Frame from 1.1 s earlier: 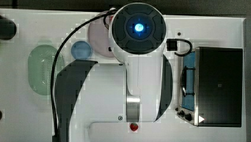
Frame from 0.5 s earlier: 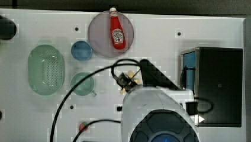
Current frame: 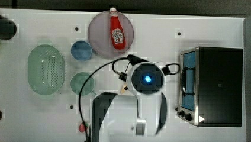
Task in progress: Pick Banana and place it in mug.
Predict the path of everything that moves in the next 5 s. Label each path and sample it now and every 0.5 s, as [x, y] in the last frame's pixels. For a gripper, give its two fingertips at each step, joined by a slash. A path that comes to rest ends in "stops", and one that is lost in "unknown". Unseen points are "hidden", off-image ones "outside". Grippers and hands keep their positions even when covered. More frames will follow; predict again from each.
peeled toy banana: [129, 82] [129, 82] [129, 82] hidden hidden hidden hidden [87, 91] [86, 88] [84, 85] hidden
gripper: [146, 88]/[127, 82] [140, 93]/[124, 97] [137, 81]/[123, 87] [134, 85]/[127, 88] [137, 89]/[130, 92] [141, 80]/[131, 84] [114, 85]/[104, 88] [85, 95]/[75, 97] [77, 92]/[68, 92] [89, 90]/[74, 91] [90, 86]/[72, 86]

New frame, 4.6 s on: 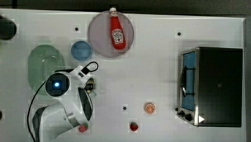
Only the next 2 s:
gripper: [89, 88]/[72, 89] [95, 85]/[76, 85] [121, 78]/[96, 71] [166, 90]/[142, 74] [163, 99]/[144, 78]

